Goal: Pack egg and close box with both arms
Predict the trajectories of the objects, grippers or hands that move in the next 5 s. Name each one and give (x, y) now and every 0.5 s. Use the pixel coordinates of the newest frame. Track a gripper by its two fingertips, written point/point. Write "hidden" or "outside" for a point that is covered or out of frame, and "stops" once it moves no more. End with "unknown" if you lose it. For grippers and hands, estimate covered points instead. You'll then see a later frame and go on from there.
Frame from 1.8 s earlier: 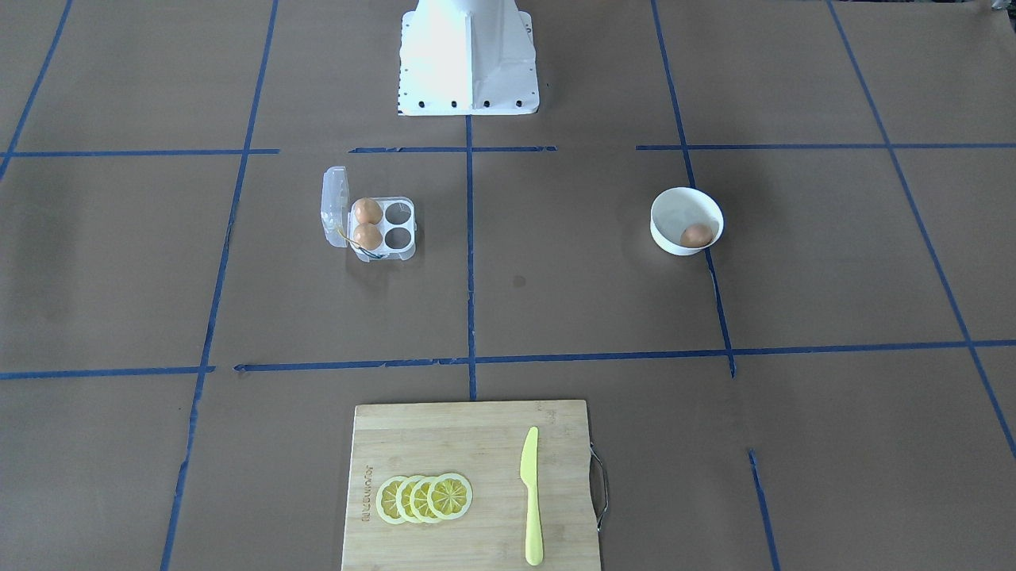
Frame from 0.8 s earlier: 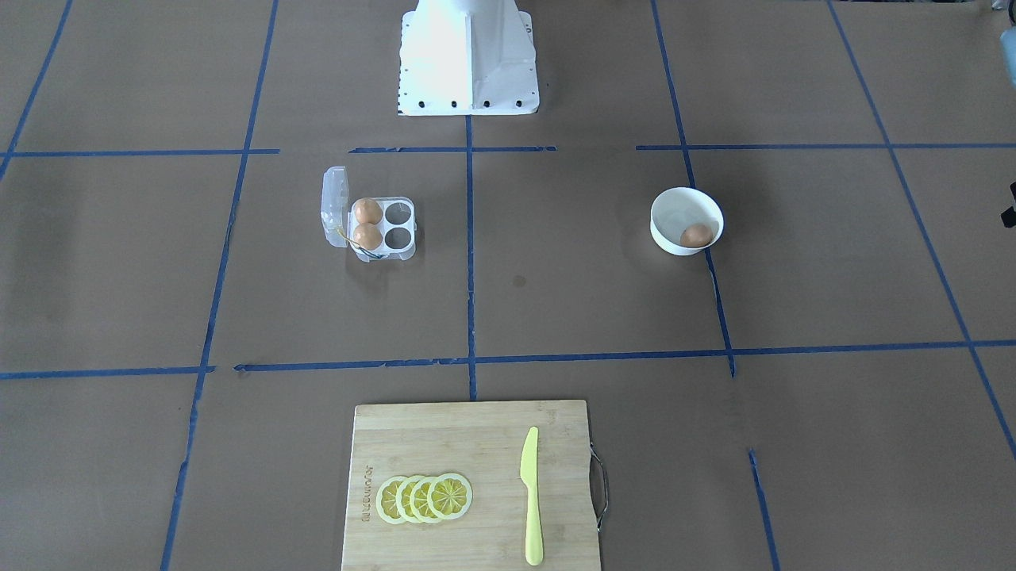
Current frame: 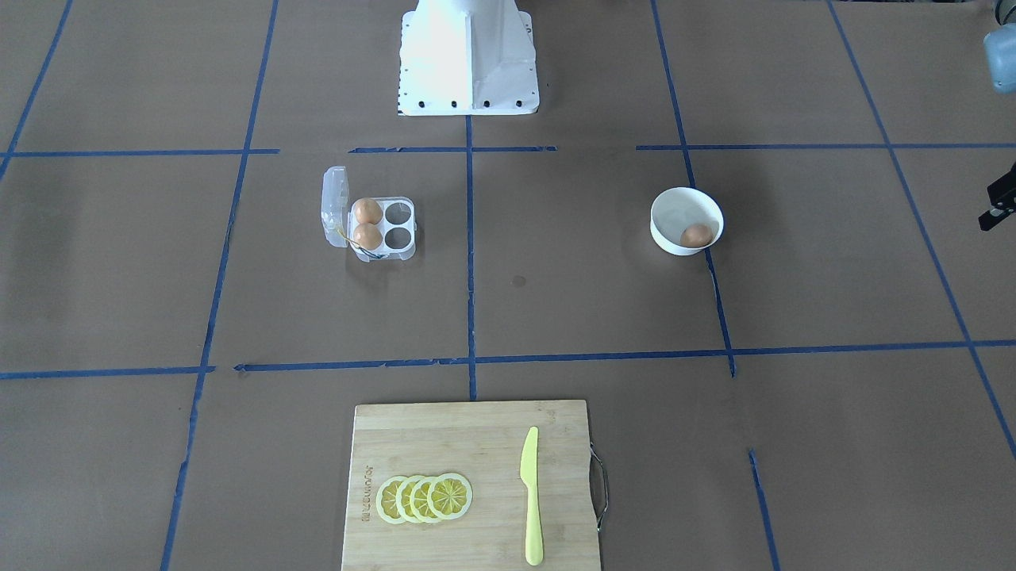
robot's left gripper: outside/(985, 225) (943, 245)/(881, 220) (794, 243)/(739, 214) (730, 238)/(684, 212) (714, 232)/(674, 208) (713, 232)/(677, 211) (708, 235)/(674, 215) (705, 237)/(672, 218) (703, 241)/(671, 221) (705, 242)/(673, 223) (701, 241)/(679, 228)

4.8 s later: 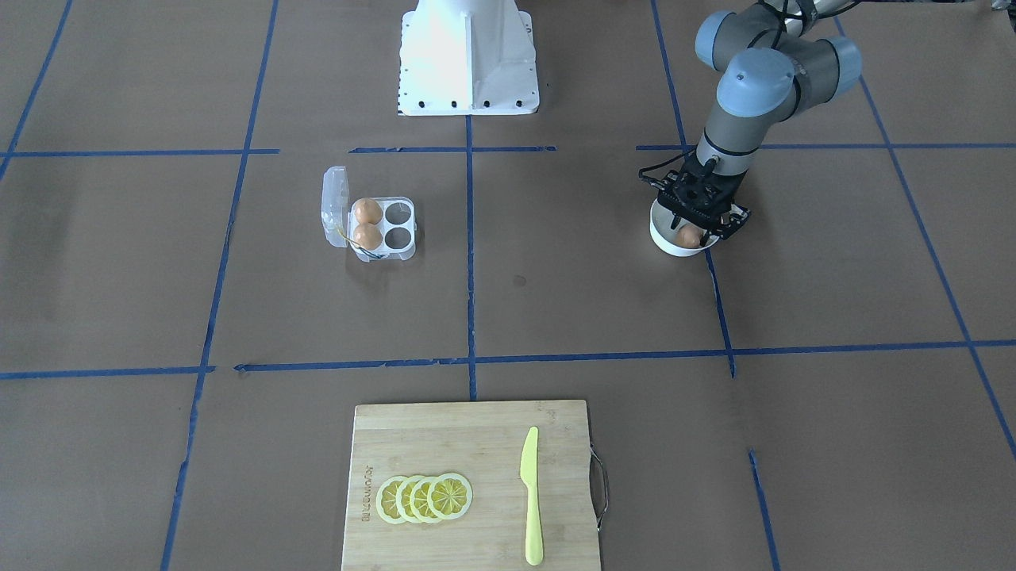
brown egg: (689, 236) (693, 234) (698, 232) (637, 232) (560, 232) (465, 209) (423, 200) (410, 198) (404, 198) (397, 198) (393, 201)
robot's left gripper: (703, 242)/(675, 226) (701, 240)/(679, 227) (712, 237)/(688, 225) (681, 237)/(655, 225) (560, 231)/(534, 219) (469, 210)/(446, 195) (430, 205)/(407, 188) (413, 210)/(391, 194) stops

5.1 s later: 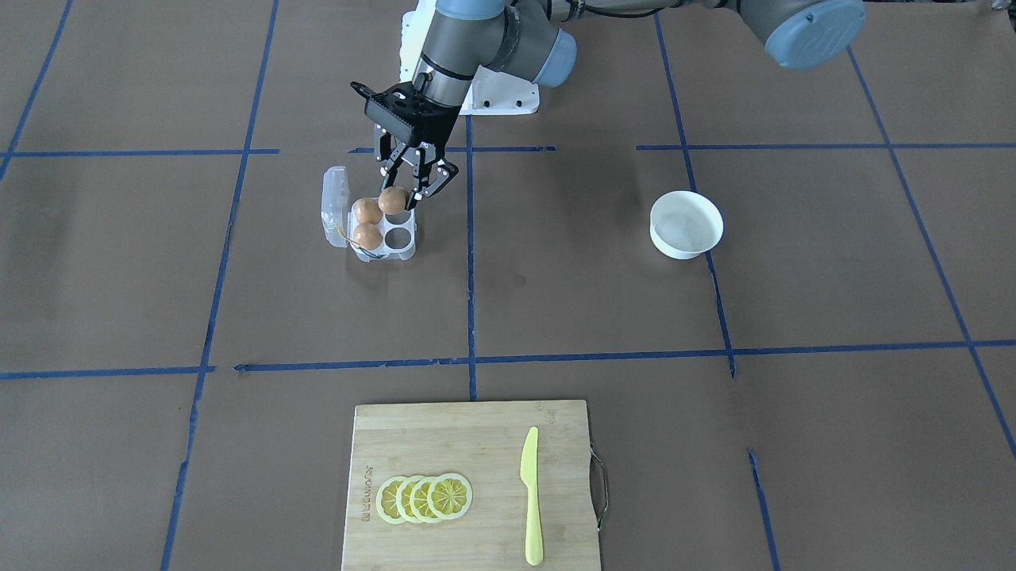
robot's left gripper: (408, 208)/(388, 193) (406, 210)/(385, 194) (417, 213)/(375, 182) (418, 214)/(373, 183) (491, 243)/(438, 214) (630, 280)/(570, 253) (741, 308)/(678, 278) (765, 312)/(700, 282) (772, 314)/(706, 284) (787, 315)/(720, 287) (865, 314)/(796, 285)
robot's right gripper: outside outside outside outside (41, 273)/outside (171, 268)/(117, 279) (265, 234)/(215, 244) (303, 222)/(254, 232) (382, 205)/(333, 213) (393, 179)/(341, 185) (310, 198)/(257, 199)

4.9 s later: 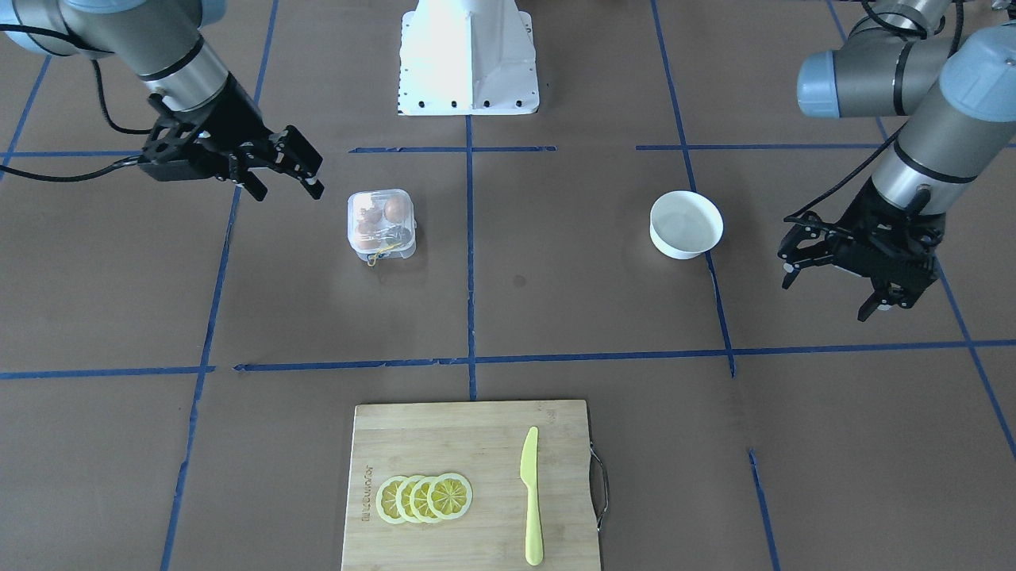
robot's left gripper: (857, 315)/(789, 285) (939, 313)/(868, 282) outside/(986, 280) outside outside outside outside outside outside outside outside
robot's right gripper: (320, 195)/(268, 197) (194, 229)/(137, 231) (4, 288)/outside outside outside outside outside outside outside outside outside

